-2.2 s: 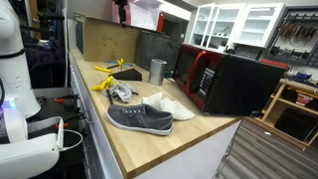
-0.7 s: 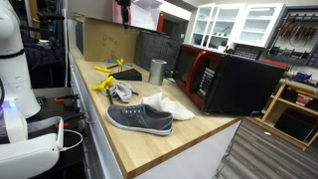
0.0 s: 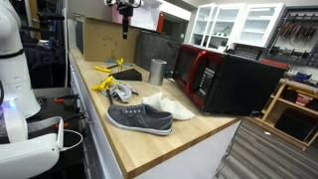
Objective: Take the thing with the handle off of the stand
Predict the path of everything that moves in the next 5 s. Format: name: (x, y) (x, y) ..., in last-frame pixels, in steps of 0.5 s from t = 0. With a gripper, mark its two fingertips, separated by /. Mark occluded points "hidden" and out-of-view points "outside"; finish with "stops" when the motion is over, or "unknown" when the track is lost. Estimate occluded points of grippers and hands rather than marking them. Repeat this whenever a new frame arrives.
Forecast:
gripper: (125, 39)/(125, 35) (124, 49)/(123, 47) (123, 51)/(122, 48) (120, 52)/(116, 49) (118, 52)/(110, 49) (125, 52)/(113, 50) (126, 53)/(114, 52) (130, 56)/(118, 55) (132, 63)/(120, 62) stops

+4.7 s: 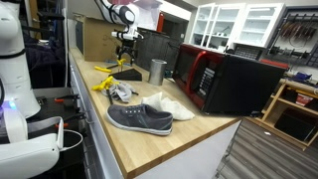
yellow T-handle hex key: (121, 67) (121, 66) (122, 66) (122, 65) (122, 62) (124, 59) (127, 56) (124, 62) (121, 66) (119, 72) (119, 80)
gripper: (131, 64)/(120, 61) (129, 66)/(122, 64) (126, 65)/(125, 65) (126, 65)/(125, 65) (126, 62)/(125, 62) (127, 58)/(126, 58) (132, 55)/(130, 55) (130, 65)/(129, 65) (126, 69)/(125, 69) (126, 73)/(125, 74) (128, 75)/(120, 78)

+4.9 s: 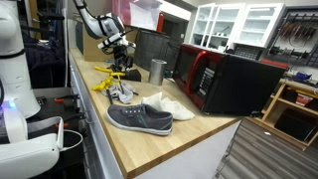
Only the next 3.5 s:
gripper: (128, 76)/(121, 79) (130, 64)/(120, 66) (134, 55)/(125, 53) (132, 54)/(121, 50) (128, 58)/(117, 55) (130, 58)/(118, 56) (132, 52)/(123, 50) (131, 51)/(125, 47)

